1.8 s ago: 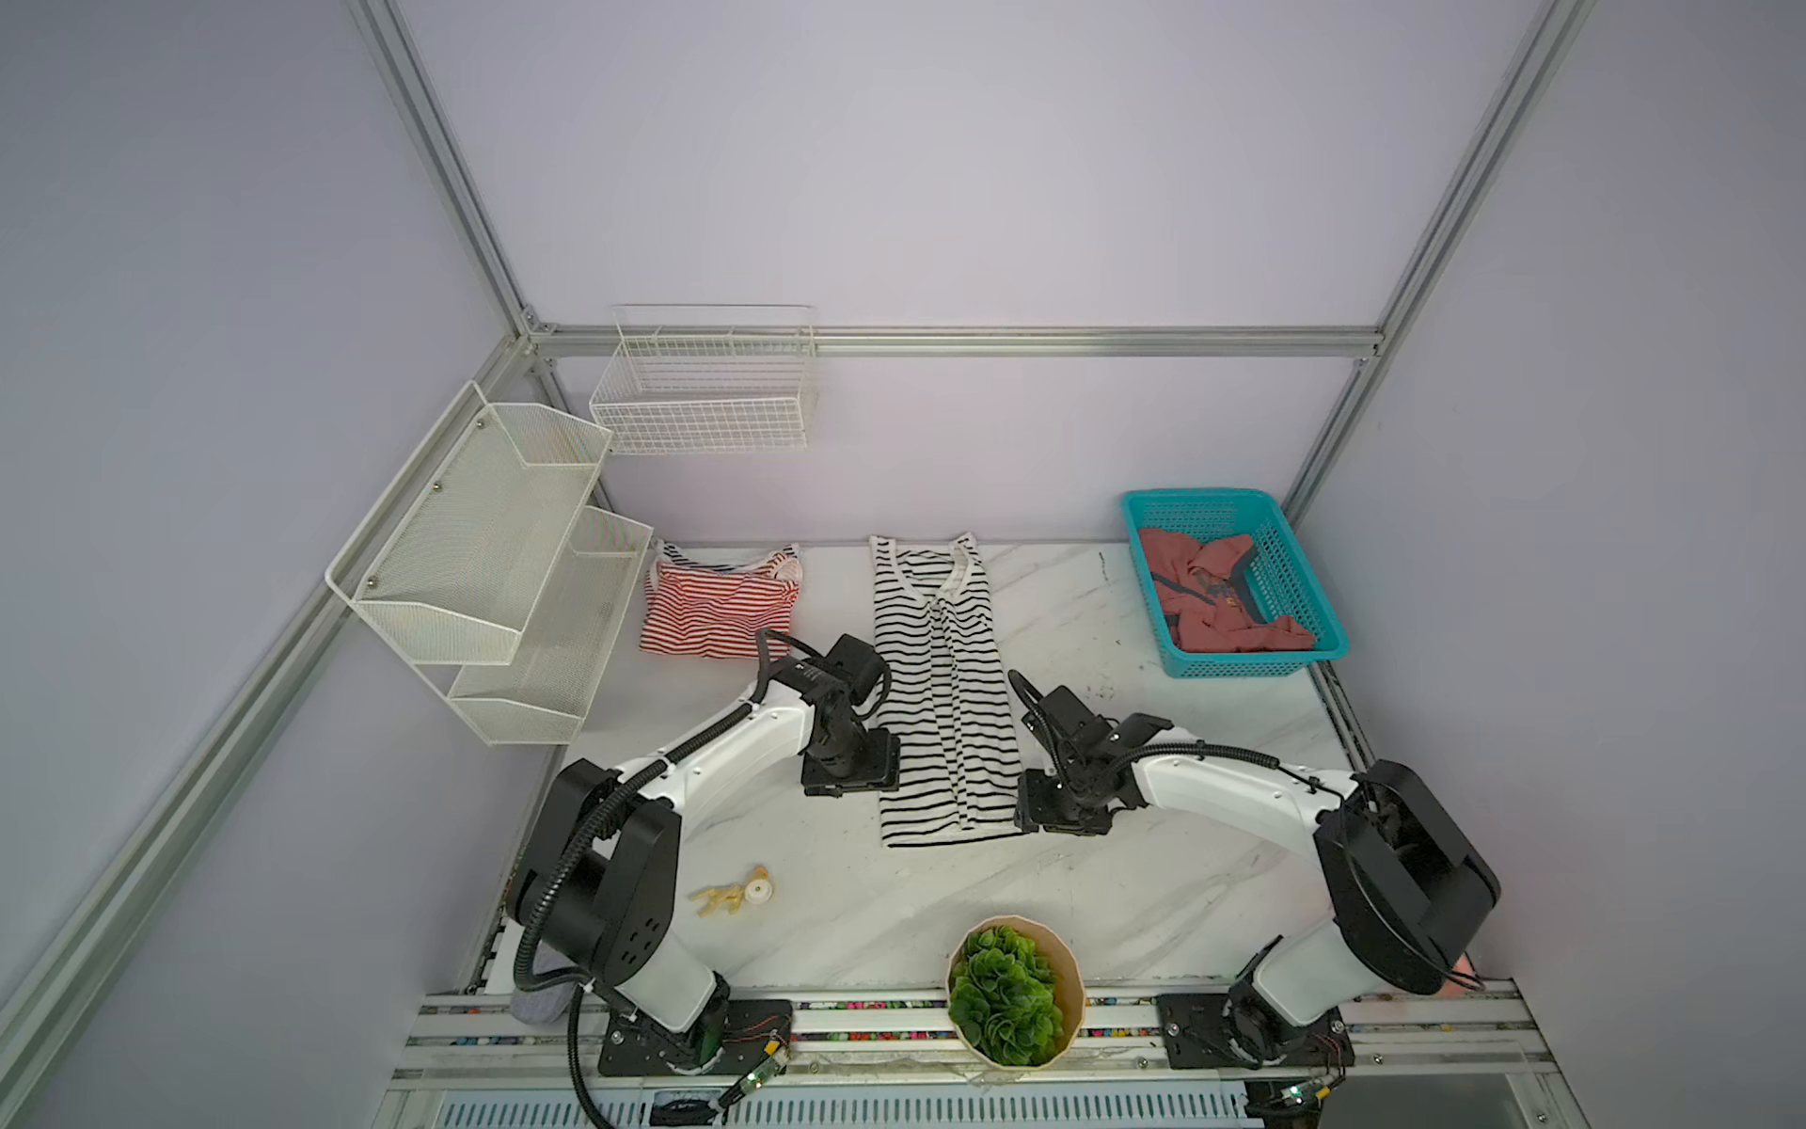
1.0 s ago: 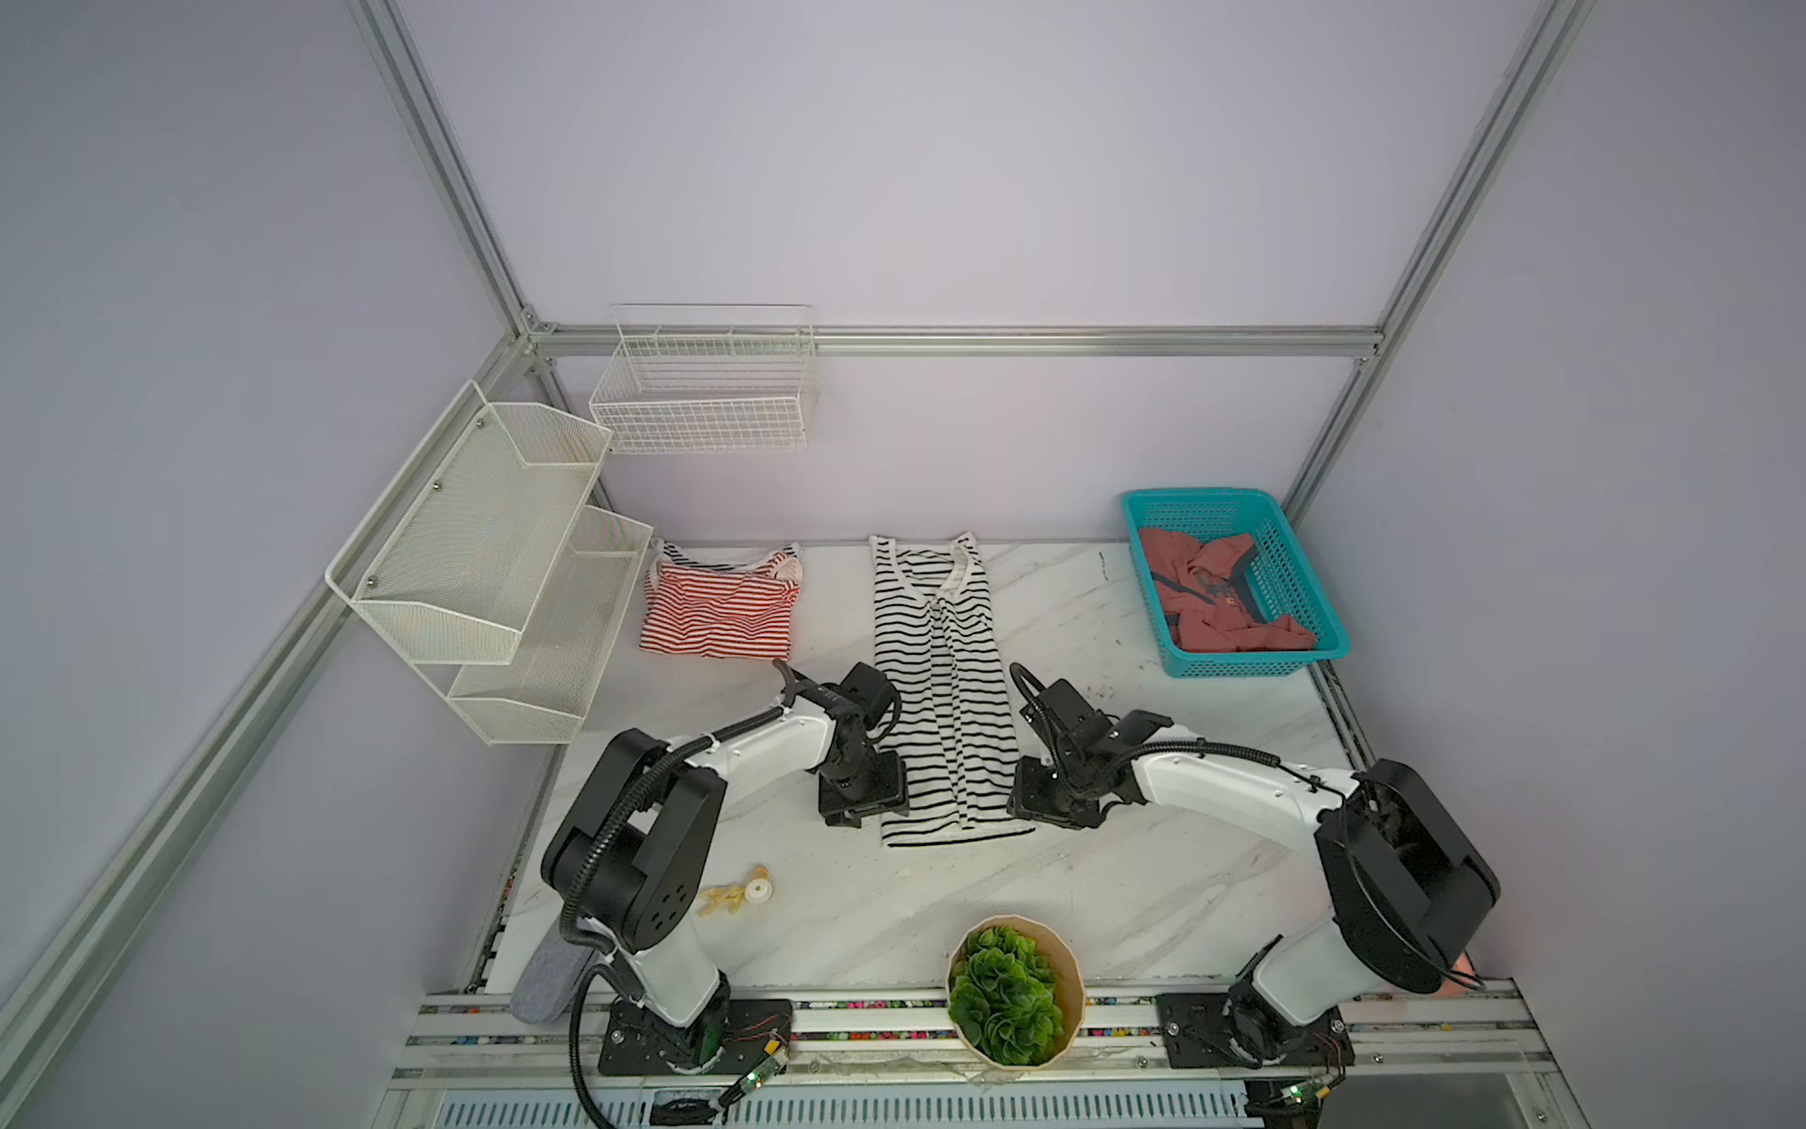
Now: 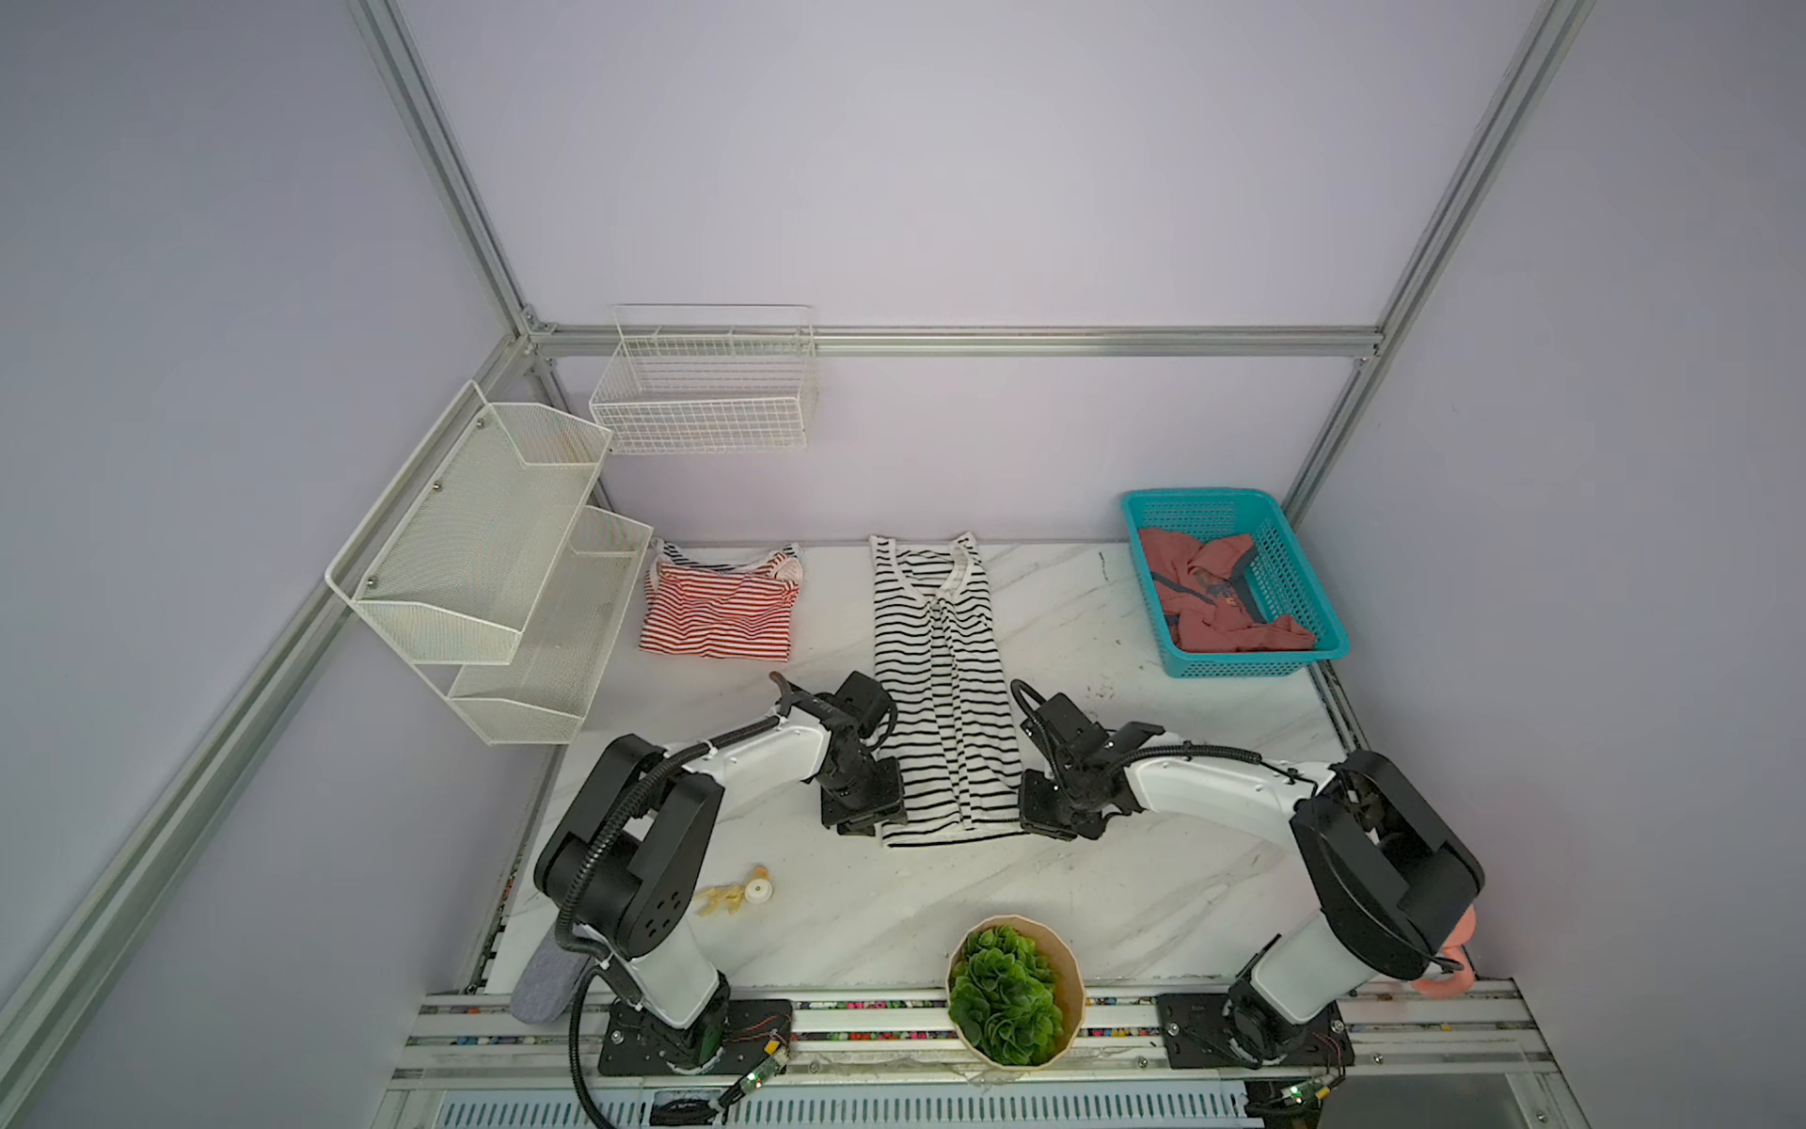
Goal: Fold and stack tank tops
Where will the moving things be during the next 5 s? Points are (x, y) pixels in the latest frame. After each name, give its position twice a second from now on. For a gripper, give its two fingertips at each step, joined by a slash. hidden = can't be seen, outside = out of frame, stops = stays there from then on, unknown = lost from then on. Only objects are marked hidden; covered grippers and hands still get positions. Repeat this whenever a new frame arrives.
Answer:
black-and-white striped tank top: (943, 692) (943, 692) (940, 682) (937, 663) (937, 645) (937, 636) stops
left gripper: (878, 830)/(897, 816) (889, 835)/(897, 824) (885, 813)/(893, 802) (883, 752)/(892, 741) (882, 693)/(891, 682) (880, 659)/(888, 648) (878, 641)/(887, 630) (875, 637)/(884, 625) (871, 625)/(880, 610) (877, 609)/(887, 592) (889, 638)/(901, 622)
right gripper: (1021, 827)/(1021, 807) (1019, 824)/(1019, 813) (1010, 790)/(1007, 779) (994, 742)/(992, 731) (994, 692)/(993, 680) (998, 660)/(996, 649) (997, 646)/(994, 634) (996, 646)/(992, 633) (997, 647)/(989, 629) (994, 636)/(982, 618) (973, 643)/(959, 626)

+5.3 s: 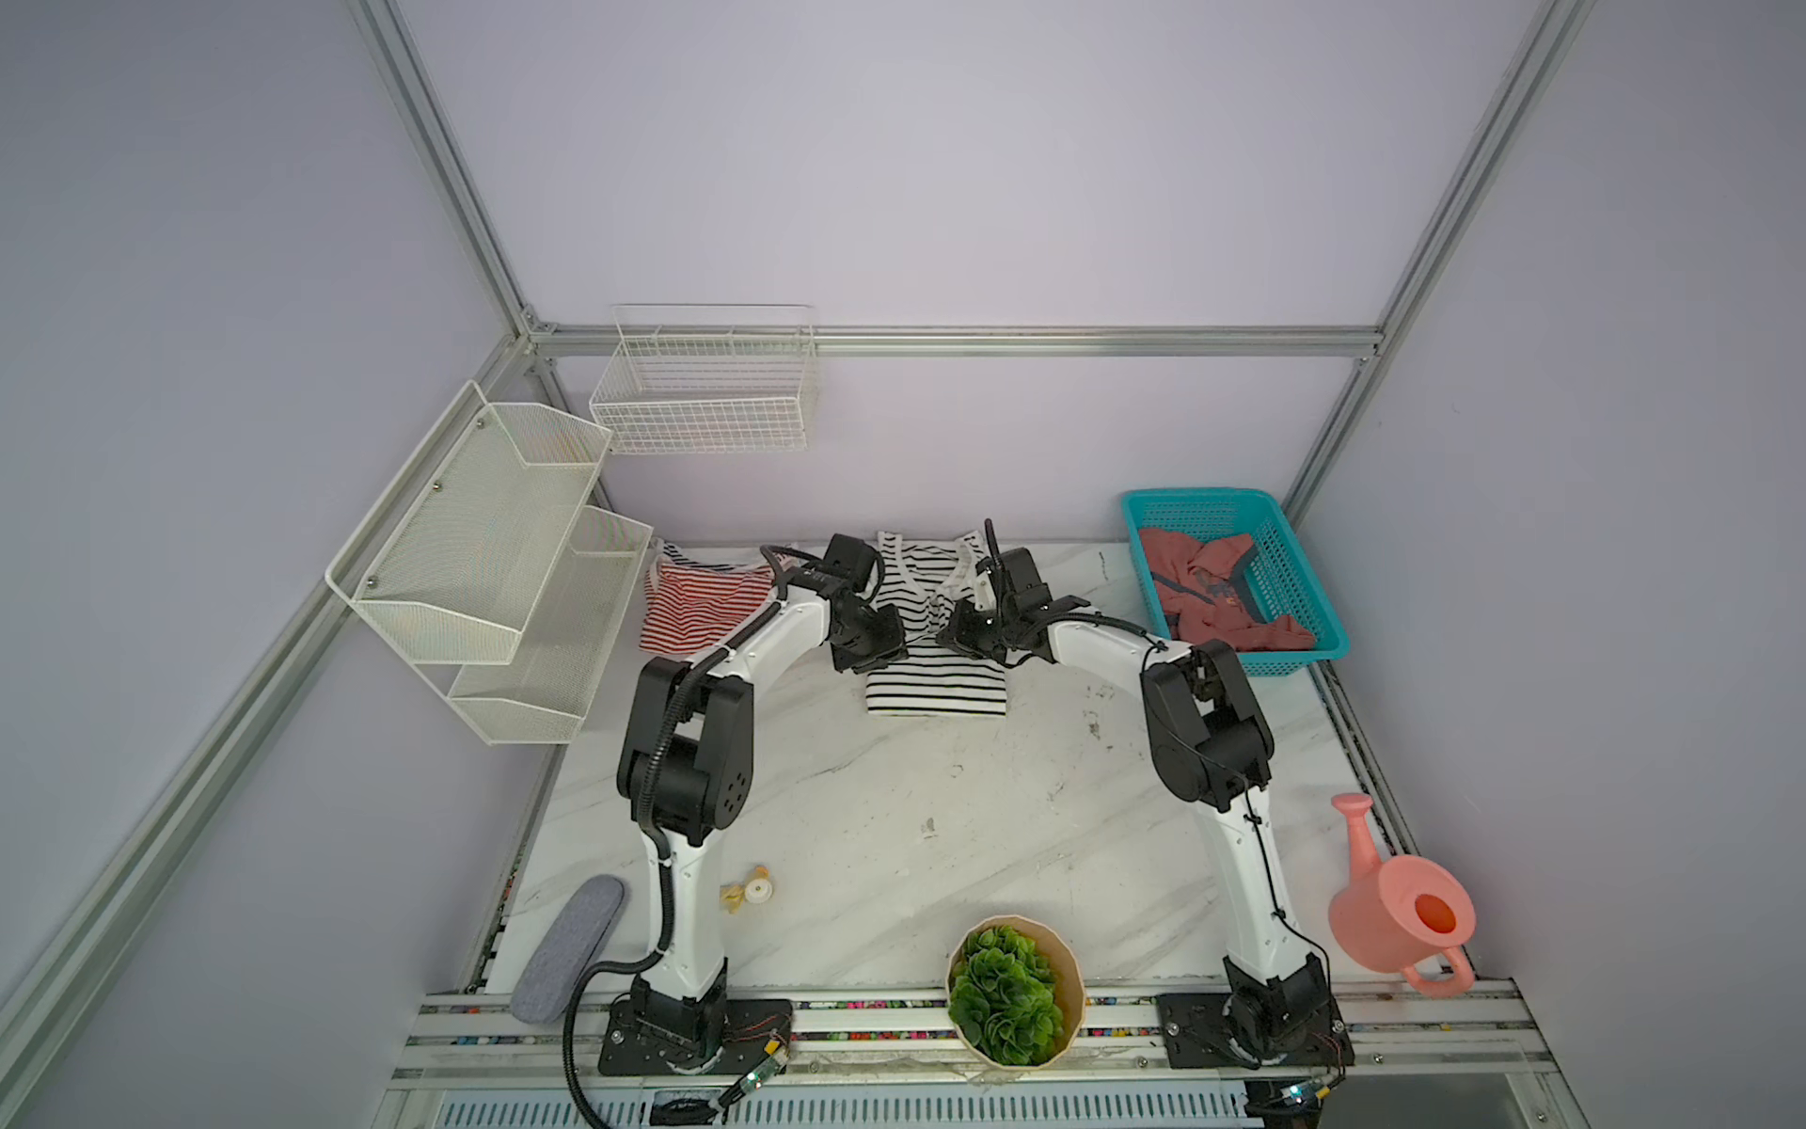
black-and-white striped tank top: (934, 629) (934, 629) (934, 629) (934, 629) (934, 629) (934, 629) (934, 629) (934, 629) (934, 654) (933, 688) (924, 678)
left gripper: (889, 660)/(906, 646) (883, 692)/(900, 675) (885, 683)/(905, 666) (883, 669)/(903, 652) (877, 688)/(896, 671) (870, 707)/(889, 690) (867, 711)/(885, 696) (875, 714)/(883, 706) (876, 739)/(885, 731) (885, 775)/(893, 767) (873, 764)/(881, 753)
right gripper: (954, 649)/(940, 632) (943, 644)/(928, 627) (969, 621)/(955, 602) (996, 627)/(982, 607) (1002, 668)/(987, 648) (1007, 708)/(993, 689) (1005, 713)/(991, 698) (999, 714)/(993, 706) (1007, 741)/(999, 733) (1004, 766)/(995, 757) (993, 730)/(985, 718)

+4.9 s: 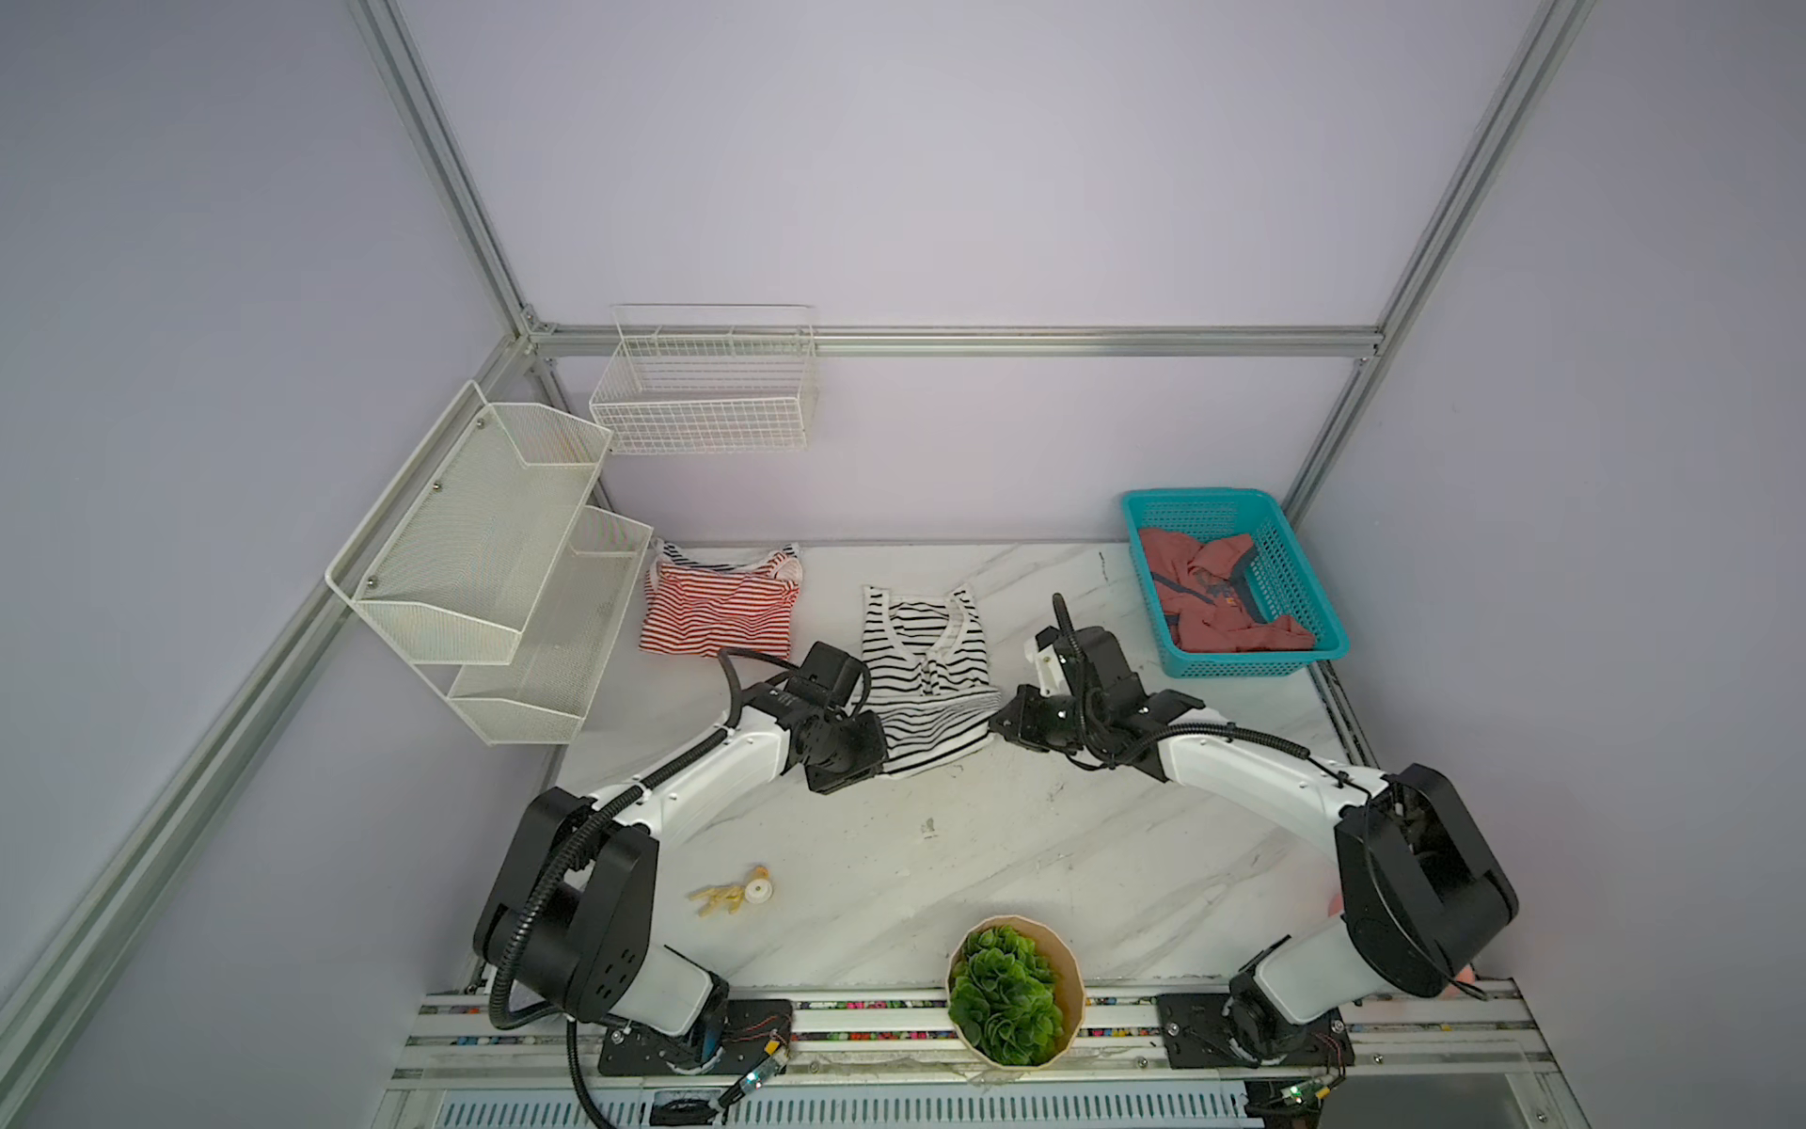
black-and-white striped tank top: (926, 680) (917, 660) (915, 644) (913, 631) (911, 615) (910, 605) (909, 604) (911, 602) (920, 600) (933, 627) (940, 664)
left gripper: (875, 771)/(883, 759) (858, 720)/(866, 708) (860, 671)/(868, 660) (859, 635)/(867, 624) (858, 603)/(866, 594) (839, 570)/(855, 551) (855, 573)/(873, 551) (890, 605)/(907, 589) (881, 617)/(895, 605) (884, 648)/(896, 637) (887, 689)/(902, 676)
right gripper: (996, 734)/(988, 723) (974, 703)/(965, 692) (976, 664)/(967, 653) (976, 632)/(968, 621) (978, 607)/(970, 598) (993, 588)/(979, 571) (972, 596)/(955, 575) (932, 617)/(916, 599) (941, 618)/(928, 607) (957, 646)/(946, 636) (963, 685)/(950, 672)

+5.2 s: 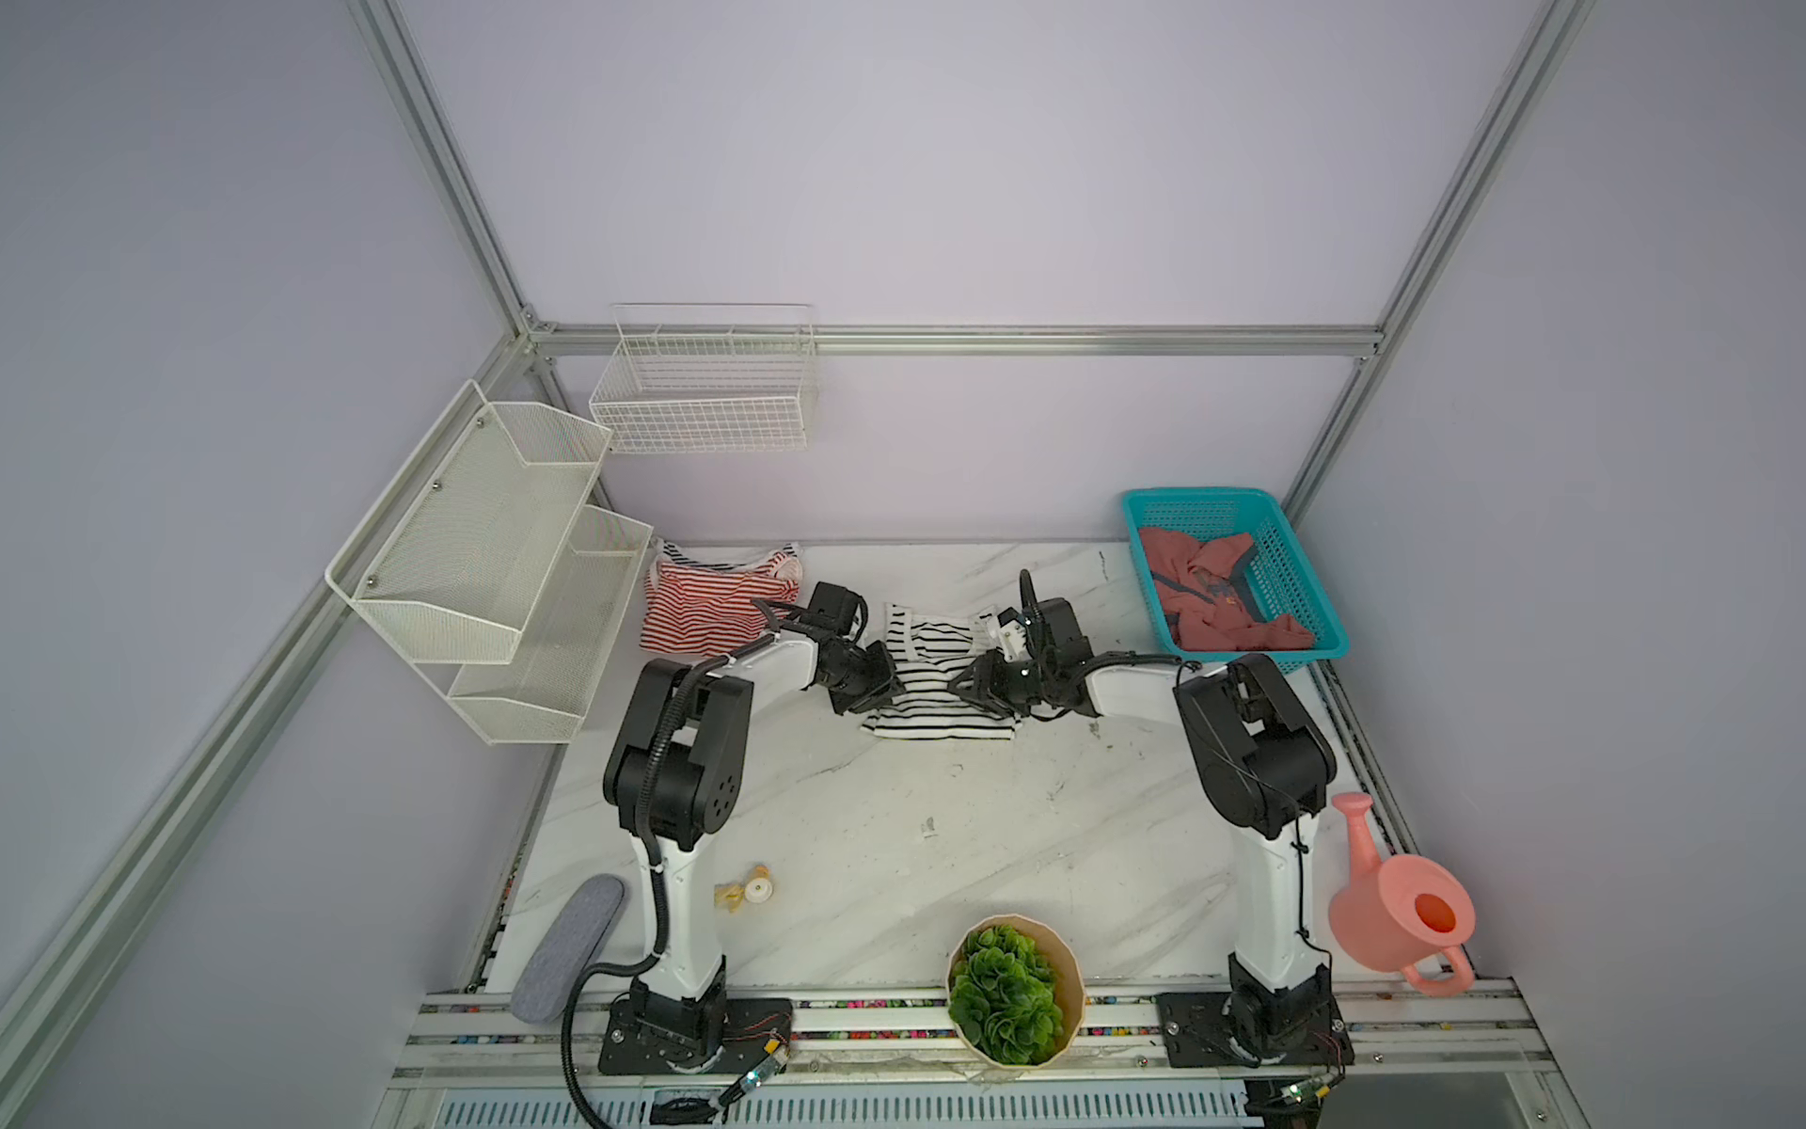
black-and-white striped tank top: (940, 677) (940, 680) (942, 679) (944, 678) (947, 674) (951, 665) (936, 671) (875, 633) (831, 608) (797, 593) (766, 584)
left gripper: (886, 700)/(903, 686) (878, 646)/(895, 624) (891, 658)/(909, 638) (904, 670)/(923, 652) (911, 676)/(930, 660) (911, 672)/(926, 660) (899, 669)/(913, 660) (851, 608)/(865, 602) (819, 578)/(833, 573) (792, 565)/(806, 559) (751, 558)/(765, 553)
right gripper: (962, 697)/(948, 683) (971, 655)/(957, 635) (977, 668)/(962, 649) (984, 681)/(967, 663) (985, 686)/(968, 669) (977, 678)/(960, 661) (1016, 673)/(999, 653) stops

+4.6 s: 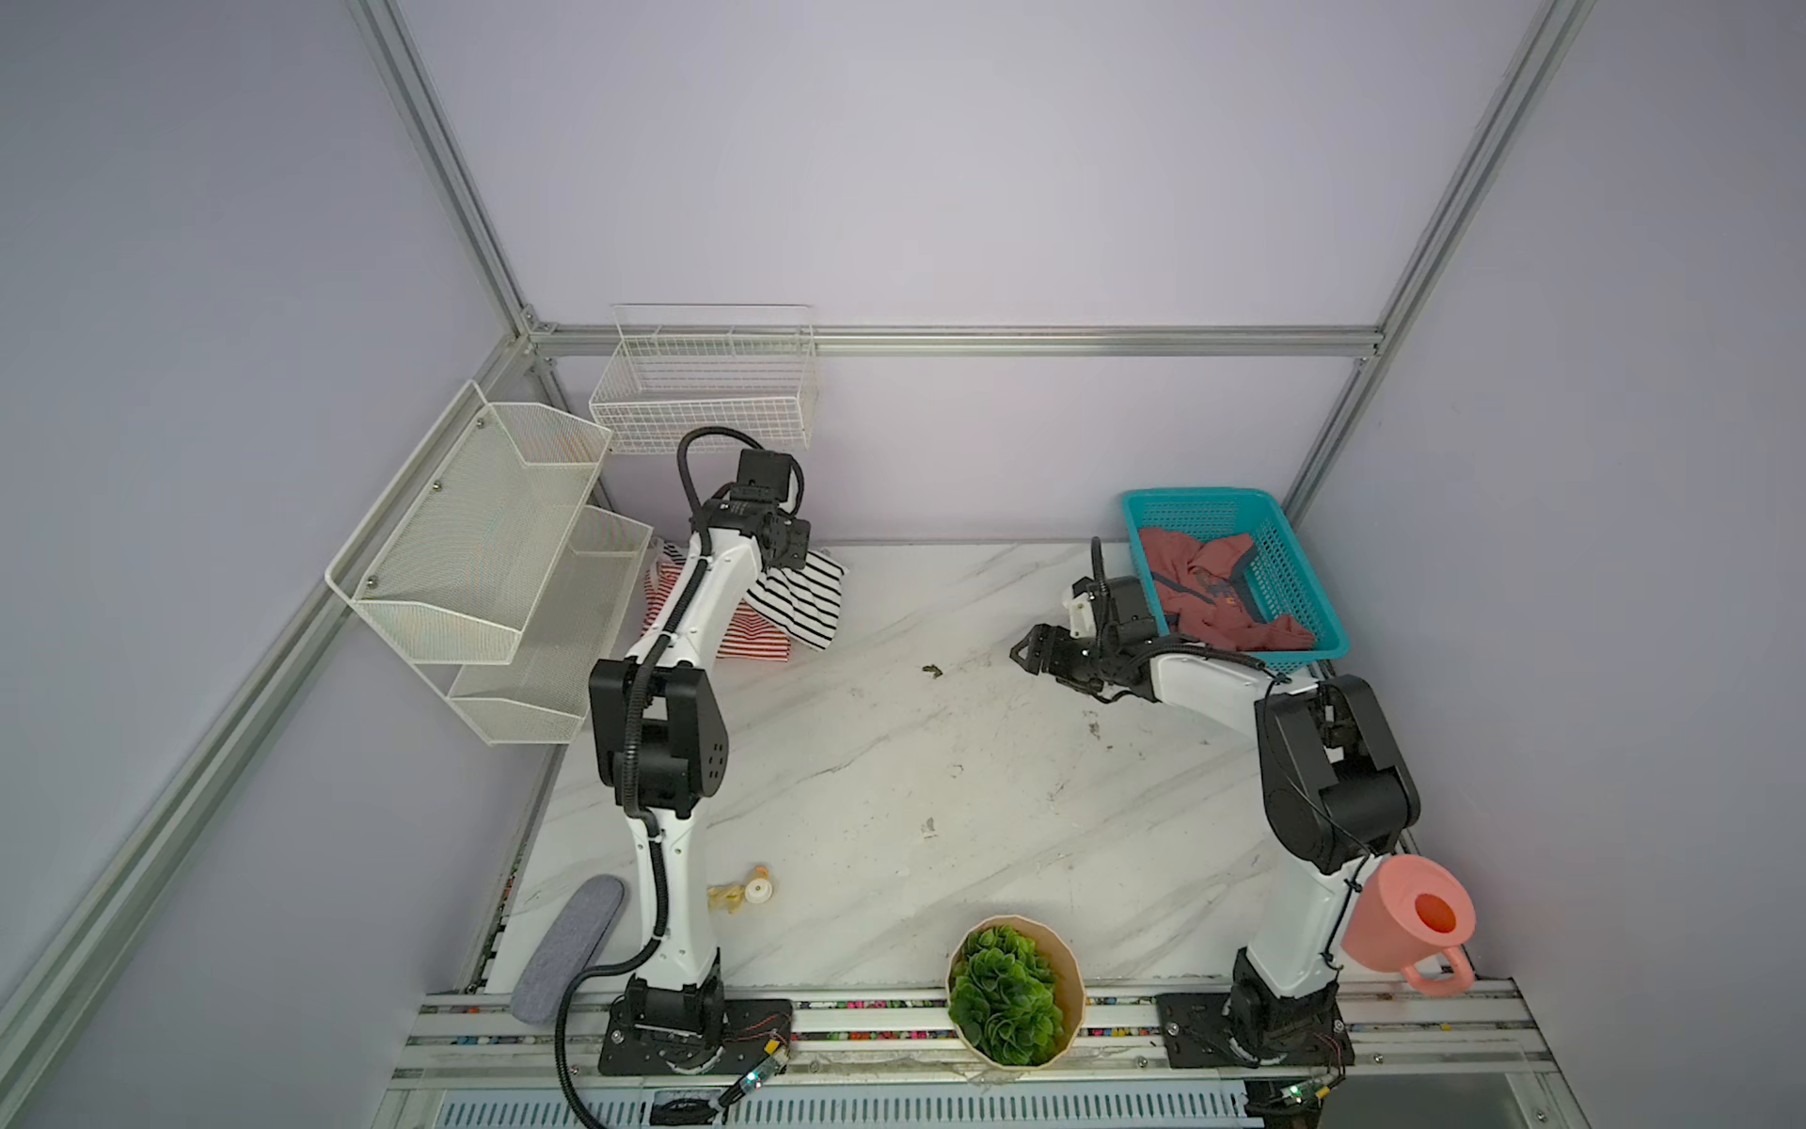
black-and-white striped tank top: (793, 593) (759, 581) (751, 601) stops
left gripper: (787, 567)/(801, 562) (742, 556)/(756, 550) (736, 584)/(751, 579) (724, 597)/(741, 591) (721, 586)/(744, 579) (747, 580)/(770, 570) (808, 605)/(821, 587) (881, 634)/(892, 611) (923, 650)/(939, 629) stops
right gripper: (1027, 672)/(1010, 649) (1024, 680)/(1007, 660) (1024, 680)/(1007, 660) (1024, 680)/(1007, 660) (1025, 681)/(1009, 662) (1028, 677)/(1011, 657) (1064, 631)/(1048, 608) (1160, 584)/(1148, 563) (1198, 600)/(1185, 582) (1190, 623)/(1177, 609) (1221, 562)/(1214, 551)

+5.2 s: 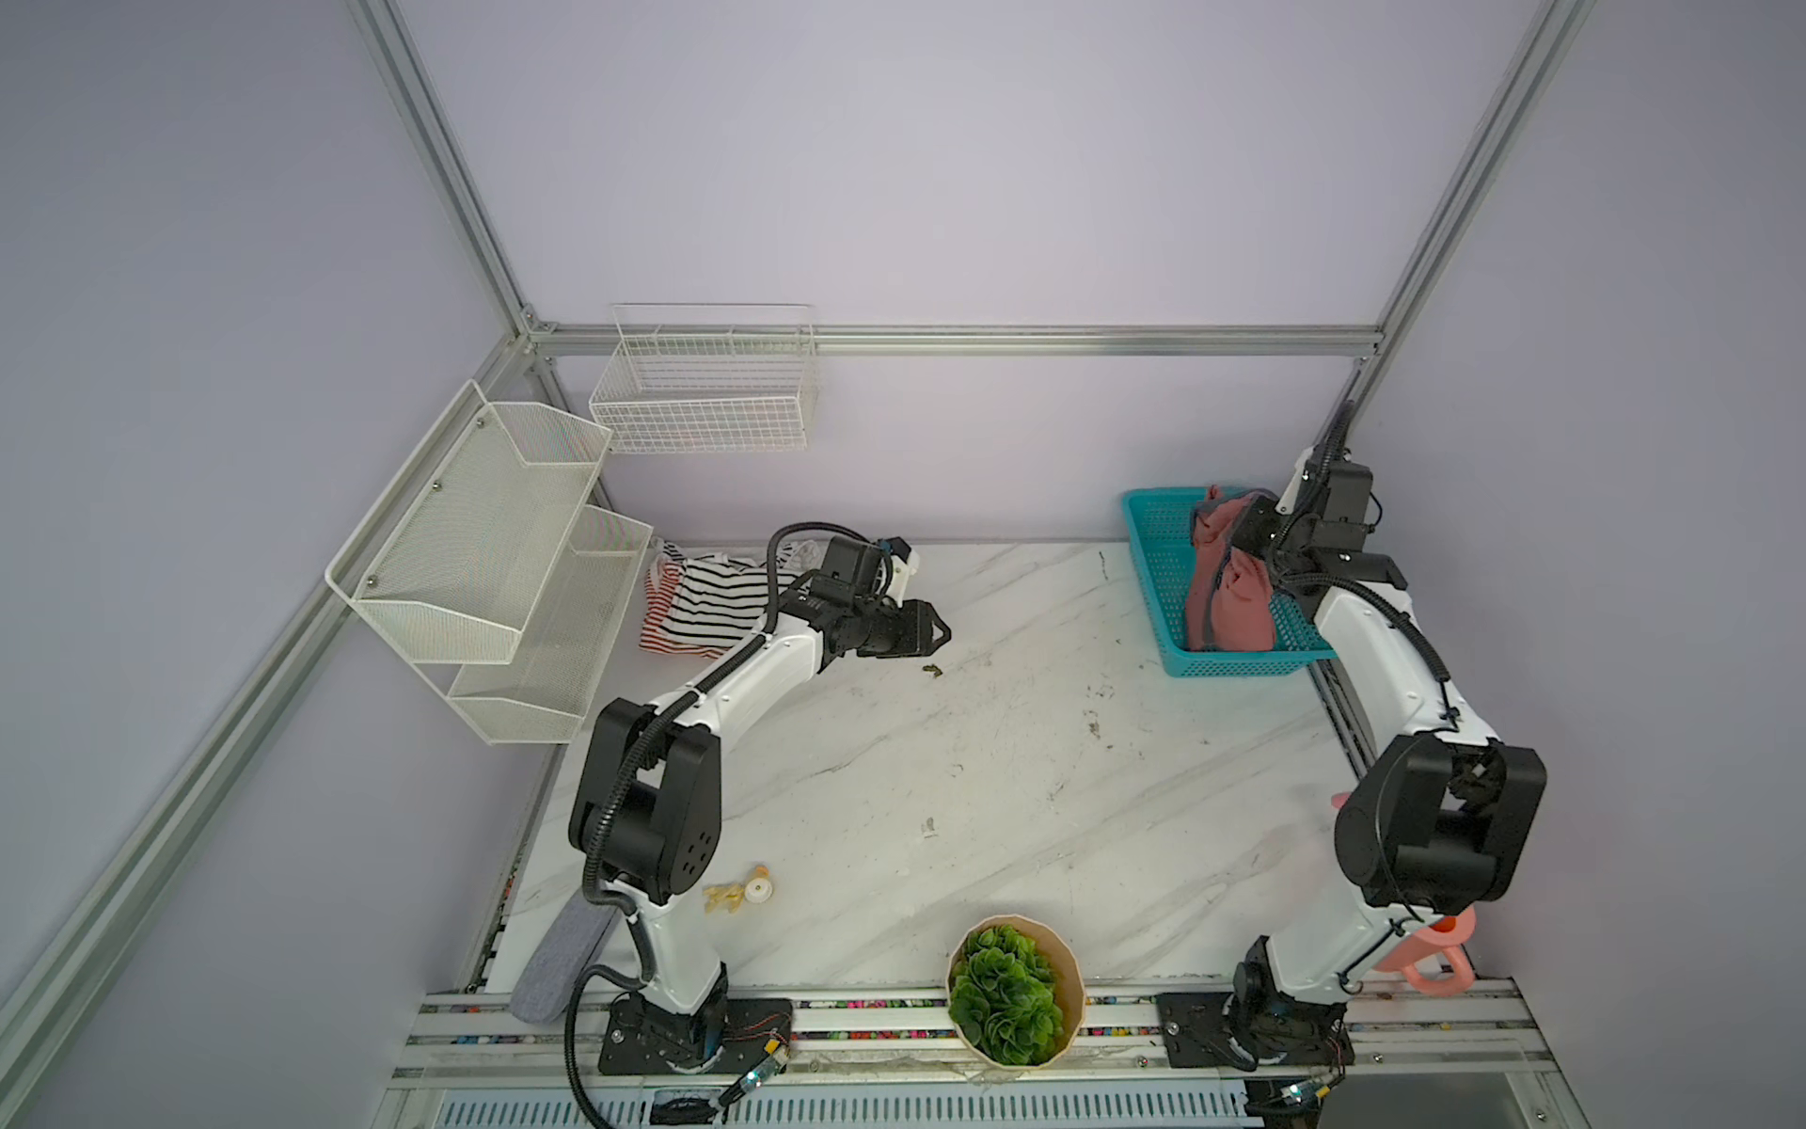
red tank top with dark trim: (1230, 576) (1247, 525) (1145, 508) (1036, 602) (973, 669) (977, 668) (983, 664) (977, 647) (982, 623) (990, 632) (964, 675)
left gripper: (934, 652)/(951, 632) (934, 652)/(951, 629) (932, 650)/(946, 624) (933, 658)/(947, 634) (952, 696)/(967, 675) (975, 741)/(989, 725) (946, 704)/(957, 694) (903, 613)/(913, 602) (885, 569)/(893, 554) (879, 598)/(887, 577) (870, 626)/(876, 602)
right gripper: (1245, 525)/(1239, 514) (1278, 466)/(1284, 452) (1166, 436)/(1172, 422) (1078, 537)/(1075, 525) (1034, 612)/(1022, 596) (1045, 636)/(1032, 618) (1051, 648)/(1043, 637) (1050, 618)/(1046, 607) (1043, 566)/(1040, 554) (1013, 543)/(1009, 524) (953, 605)/(947, 577)

